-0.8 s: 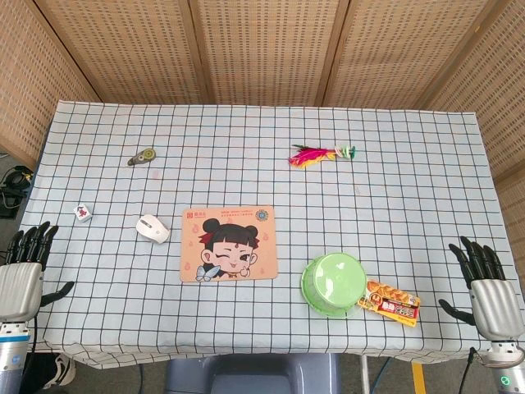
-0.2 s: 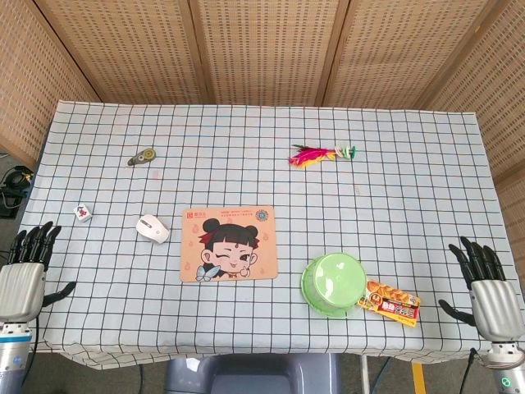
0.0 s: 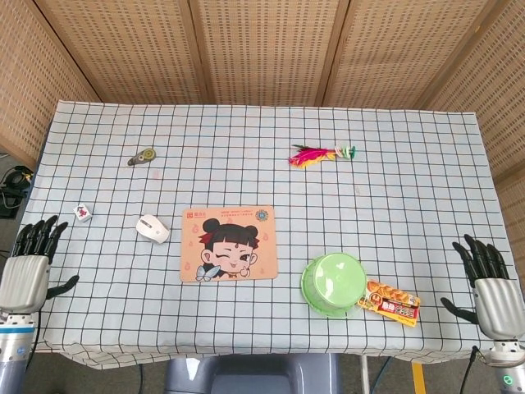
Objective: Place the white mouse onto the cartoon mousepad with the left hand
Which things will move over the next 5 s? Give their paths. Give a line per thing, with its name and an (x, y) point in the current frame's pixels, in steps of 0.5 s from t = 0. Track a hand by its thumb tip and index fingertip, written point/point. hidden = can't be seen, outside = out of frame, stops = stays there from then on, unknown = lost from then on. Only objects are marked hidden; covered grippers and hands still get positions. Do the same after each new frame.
white computer mouse: (153, 229) (153, 229) (153, 229) (153, 229) (158, 224) (182, 221) (212, 234) (227, 244) stops
left robot hand: (78, 277)/(66, 222) (110, 248)/(121, 204) (131, 244)/(146, 205) (146, 242)/(163, 209) (152, 237)/(169, 213) (176, 232)/(198, 211) (204, 243)/(230, 230) (216, 252)/(244, 245) (214, 256)/(243, 251) (212, 256)/(245, 247) (202, 251)/(233, 235)
right robot hand: (441, 299)/(453, 243) (451, 294)/(467, 238) (455, 292)/(472, 236) (458, 290)/(475, 235) (459, 289)/(478, 234) (466, 286)/(487, 232) (473, 285)/(497, 230) (476, 284)/(500, 229) (474, 285)/(498, 230) (472, 285)/(495, 231) (467, 286)/(488, 232)

